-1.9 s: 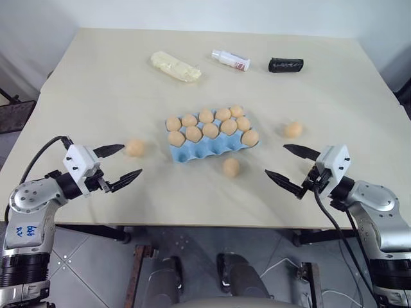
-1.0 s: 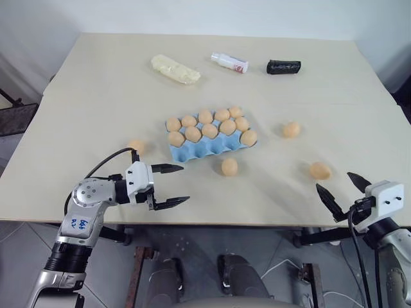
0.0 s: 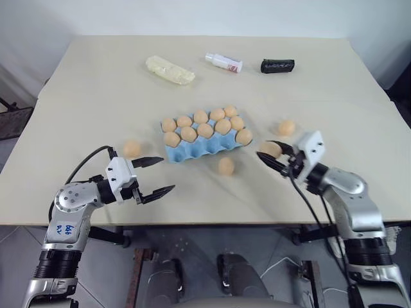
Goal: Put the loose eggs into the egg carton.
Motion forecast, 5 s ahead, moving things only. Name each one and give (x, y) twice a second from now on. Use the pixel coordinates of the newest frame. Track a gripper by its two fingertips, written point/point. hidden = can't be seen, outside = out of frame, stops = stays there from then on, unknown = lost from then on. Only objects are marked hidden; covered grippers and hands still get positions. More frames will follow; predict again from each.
brown egg: (270, 150) (234, 137) (231, 141) (230, 141) (228, 141) (226, 140) (222, 140) hidden hidden hidden hidden
brown egg: (286, 128) (290, 128) hidden hidden hidden (288, 126) (233, 124) (202, 141) (190, 145) (188, 146) (185, 147)
brown egg: (132, 149) (134, 148) (134, 148) (132, 149) (131, 149) (128, 150) (124, 152) stops
left gripper: (164, 159)/(175, 185) (153, 158)/(167, 182) (156, 157)/(169, 180) (158, 154)/(172, 178) (161, 151)/(175, 175) (161, 150)/(177, 173) (143, 151)/(161, 173) (133, 156)/(151, 176) (133, 154)/(152, 175) (136, 153)/(154, 174) (137, 152)/(155, 174)
right gripper: (256, 152)/(266, 141) (226, 139)/(240, 127) (240, 141)/(261, 122) (255, 133)/(273, 119) (270, 125)/(286, 115) (276, 122)/(290, 113) (219, 122)/(230, 113) (186, 142)/(201, 126) (181, 146)/(197, 129) (179, 147)/(191, 132) (176, 146)/(182, 138)

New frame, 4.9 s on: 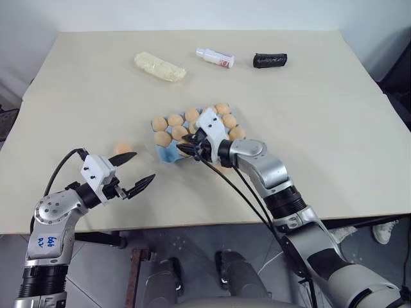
brown egg: (185, 147) (185, 148) (184, 149) (191, 138) (201, 143) (209, 145) stops
brown egg: (220, 166) (220, 166) (220, 166) (221, 166) (222, 166) (226, 166) (226, 166) (224, 166) (214, 160) (201, 153) (191, 148)
left gripper: (137, 153)/(155, 174) (137, 151)/(155, 173) (137, 150)/(155, 171) (137, 150)/(155, 171) (137, 148)/(156, 170) (141, 151)/(158, 172) (147, 153)/(163, 175) (142, 157)/(158, 178) (127, 158)/(147, 176) (111, 158)/(134, 173) (96, 158)/(122, 169)
right gripper: (176, 146)/(182, 137) (175, 150)/(182, 138) (174, 153)/(182, 139) (182, 140)/(188, 130) (189, 145)/(202, 123) (253, 179)/(269, 156) (234, 175)/(250, 154) (215, 171)/(230, 157) (215, 174)/(229, 155) (219, 176)/(230, 152) (227, 174)/(239, 146)

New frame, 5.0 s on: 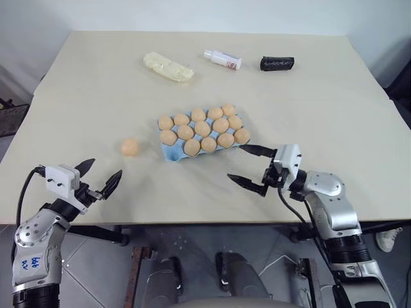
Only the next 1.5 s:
brown egg: (130, 148) (134, 146) (141, 144) (180, 142)
left gripper: (96, 158)/(122, 169) (124, 133)/(148, 142) (135, 136)/(152, 141) (181, 132)/(193, 144)

